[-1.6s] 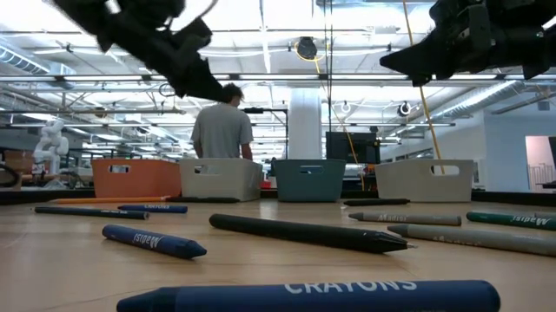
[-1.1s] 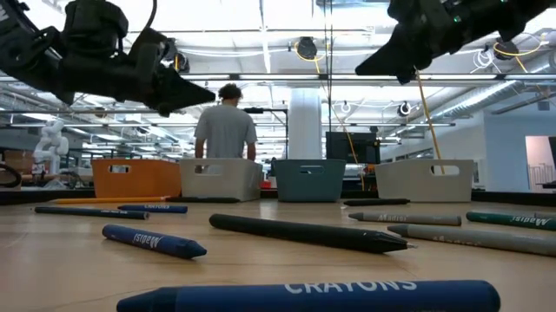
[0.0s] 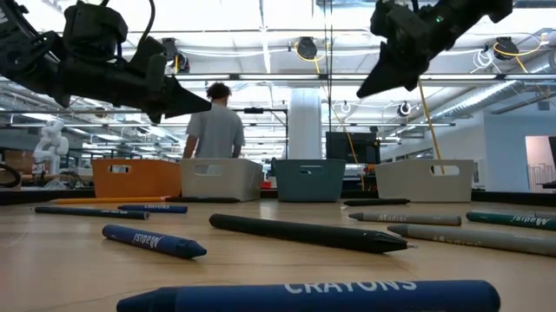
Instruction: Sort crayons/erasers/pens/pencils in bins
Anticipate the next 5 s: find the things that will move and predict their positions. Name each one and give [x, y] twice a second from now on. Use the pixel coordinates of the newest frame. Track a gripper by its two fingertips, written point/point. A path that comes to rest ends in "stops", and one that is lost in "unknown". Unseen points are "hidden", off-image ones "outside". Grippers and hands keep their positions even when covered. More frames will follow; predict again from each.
robot's left gripper: [212, 106]/[212, 106] [212, 107]/[212, 107] [212, 107]/[212, 107] [212, 107]/[212, 107] [208, 113]/[209, 113] [203, 118]/[204, 117] [203, 117]/[204, 117] [203, 118]/[204, 117] [198, 124]/[199, 124] [196, 129]/[197, 129] [195, 133]/[196, 133]
robot's right gripper: [359, 97]/[359, 97] [364, 101]/[364, 101] [363, 101]/[363, 101] [363, 101]/[363, 101] [363, 101]/[363, 101] [358, 105]/[358, 105] [361, 114]/[361, 114] [369, 122]/[369, 122] [366, 120]/[366, 120] [353, 105]/[353, 105] [353, 106]/[353, 106]

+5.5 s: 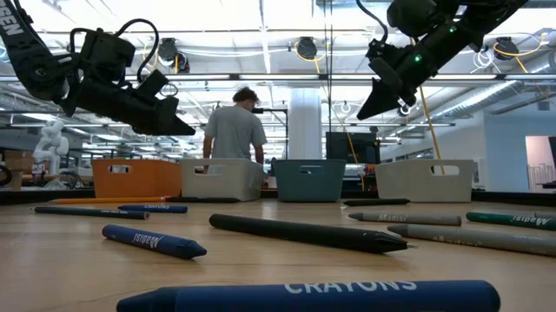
robot's right gripper: [358, 117]/[358, 117] [342, 97]/[342, 97] [333, 77]/[333, 77] [330, 61]/[330, 61] [341, 55]/[341, 55] [342, 67]/[342, 67] [332, 65]/[332, 65] [329, 93]/[329, 93] [328, 97]/[328, 97] [328, 98]/[328, 98] [330, 90]/[330, 90]

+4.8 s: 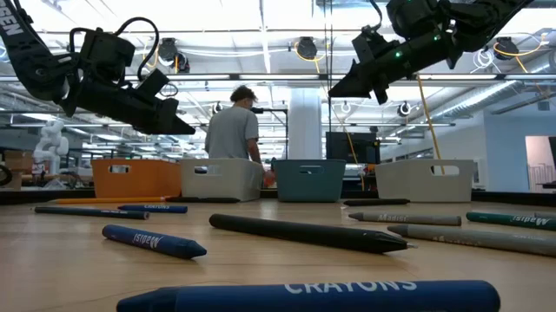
robot's left gripper: [195, 132]/[196, 132] [195, 132]/[196, 132] [195, 132]/[196, 132] [196, 132]/[196, 132] [196, 132]/[197, 132] [197, 129]/[198, 129] [198, 123]/[199, 123] [199, 119]/[199, 119] stops
robot's right gripper: [329, 93]/[329, 93] [328, 88]/[328, 88] [333, 79]/[333, 79] [348, 74]/[348, 74] [347, 65]/[347, 65] [347, 63]/[347, 63] [333, 66]/[333, 66] [319, 96]/[319, 96] [310, 126]/[310, 126] [304, 153]/[309, 154] [296, 172]/[307, 175]

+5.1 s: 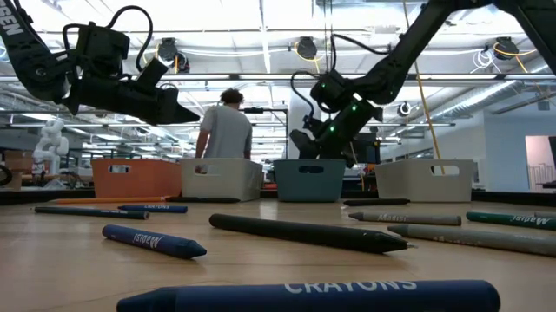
pink pencil: hidden hidden hidden hidden [358, 129] [407, 159] hidden hidden hidden hidden hidden
robot's left gripper: [200, 118]/[200, 118] [200, 120]/[200, 120] [200, 120]/[200, 120] [200, 120]/[200, 120] [200, 122]/[200, 122] [199, 124]/[200, 124] [199, 124]/[200, 124] [199, 124]/[200, 124] [200, 127]/[201, 127] [208, 142]/[208, 142] [208, 138]/[208, 138]
robot's right gripper: [295, 176]/[306, 179] [297, 180]/[306, 183] [299, 186]/[303, 187] [295, 155]/[297, 156] [361, 119]/[363, 120] [403, 167]/[404, 167] [411, 177]/[413, 178] [408, 173]/[415, 174] [400, 123]/[404, 124] [389, 120]/[389, 120] [421, 130]/[421, 130]

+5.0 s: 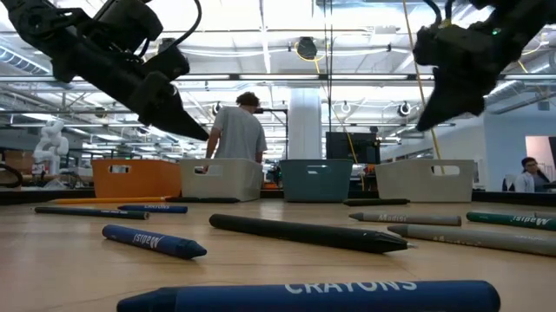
gray crayon: [548, 215] [548, 215] [548, 215] [548, 215] [548, 215] [552, 213] [447, 140] [339, 120] [321, 164] hidden hidden
robot's left gripper: [208, 138]/[208, 138] [210, 136]/[210, 136] [210, 136]/[210, 136] [209, 137]/[209, 137] [208, 138]/[208, 138] [208, 138]/[208, 138] [209, 137]/[209, 136] [210, 135]/[210, 135] [211, 134]/[211, 134] [208, 138]/[208, 138] [197, 151]/[197, 151]
robot's right gripper: [421, 130]/[421, 130] [525, 181]/[529, 185] outside outside outside outside [405, 129]/[407, 131] [329, 109]/[331, 111] [315, 156]/[316, 157] [313, 173]/[315, 174] [315, 142]/[320, 145]

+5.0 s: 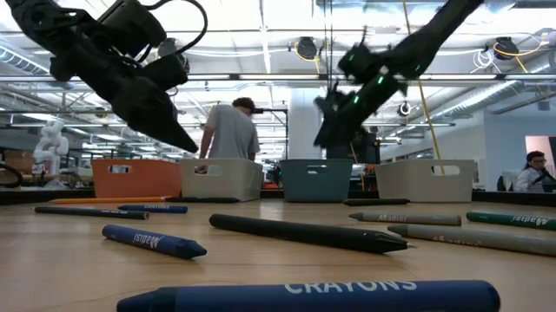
dark blue pencil: [90, 212] [90, 212] [90, 212] [89, 212] [85, 209] [81, 206] [76, 207] [71, 214] [69, 216] [71, 215] [75, 214]
robot's left gripper: [197, 151]/[197, 151] [140, 155]/[140, 155] [80, 162]/[80, 161] [87, 190]/[72, 191] [73, 214]/[53, 216] [50, 219]/[48, 219] [52, 175]/[52, 175] [34, 186]/[20, 183] [1, 218]/outside outside [8, 215]/[6, 215]
robot's right gripper: [315, 142]/[320, 145] [355, 104]/[355, 104] [368, 89]/[368, 89] stops

